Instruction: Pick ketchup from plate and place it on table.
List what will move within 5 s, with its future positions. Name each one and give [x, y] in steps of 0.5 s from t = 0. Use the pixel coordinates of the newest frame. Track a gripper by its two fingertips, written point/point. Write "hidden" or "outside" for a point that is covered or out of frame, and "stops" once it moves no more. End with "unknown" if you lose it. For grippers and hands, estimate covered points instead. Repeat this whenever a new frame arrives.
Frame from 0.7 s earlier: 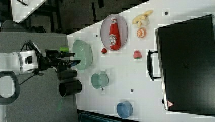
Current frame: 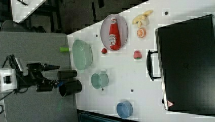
red ketchup bottle: [115, 35] [115, 35] [115, 35] [115, 35] [114, 34] [113, 33] [112, 32] [102, 30] [93, 30] [86, 38] [104, 49]
black robot gripper: [60, 67]/[63, 83] [80, 58]/[87, 67] [96, 50]/[103, 53] [106, 42]/[110, 42] [110, 41]/[114, 41] [114, 40]/[119, 40] [117, 39]/[122, 39] [107, 38]/[112, 38] [98, 40]/[104, 41] [90, 51]/[97, 51] [107, 62]/[113, 63]

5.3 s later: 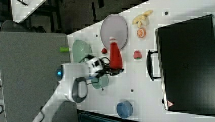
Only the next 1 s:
red ketchup bottle: [116, 56] [122, 61] [128, 65]
black robot gripper: [118, 69]/[124, 70] [110, 64]/[117, 68] [101, 59]/[111, 66]

